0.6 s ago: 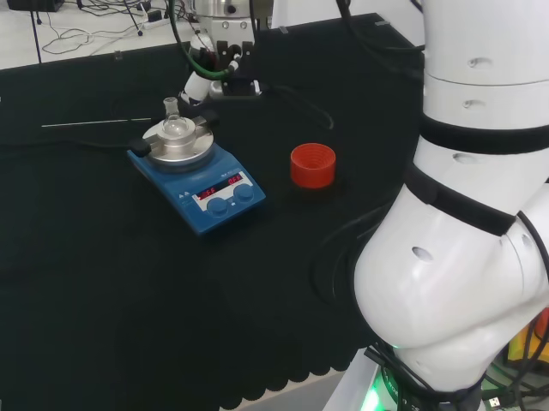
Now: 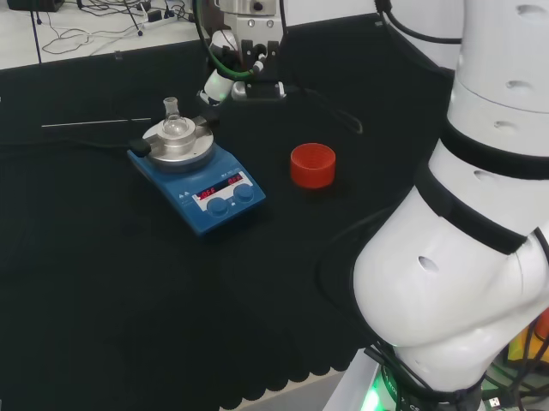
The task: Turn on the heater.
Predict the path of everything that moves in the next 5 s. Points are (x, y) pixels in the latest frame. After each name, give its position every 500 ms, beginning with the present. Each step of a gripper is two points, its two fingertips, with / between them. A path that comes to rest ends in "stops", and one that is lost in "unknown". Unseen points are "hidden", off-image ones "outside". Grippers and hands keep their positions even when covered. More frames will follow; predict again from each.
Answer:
robot gripper: (208, 104)/(252, 93) (217, 124)/(262, 113) (226, 144)/(271, 133) (230, 160)/(270, 147) (231, 174)/(266, 159) (232, 179)/(264, 163) (235, 198)/(263, 182) (232, 205)/(259, 189) (227, 210)/(254, 193) (227, 212)/(254, 196) (231, 213)/(258, 198)

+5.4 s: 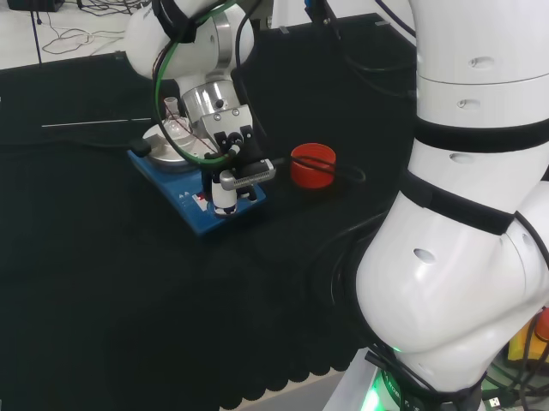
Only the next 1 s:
robot gripper: (225, 215)/(252, 199) (231, 215)/(258, 200) (237, 215)/(262, 201)

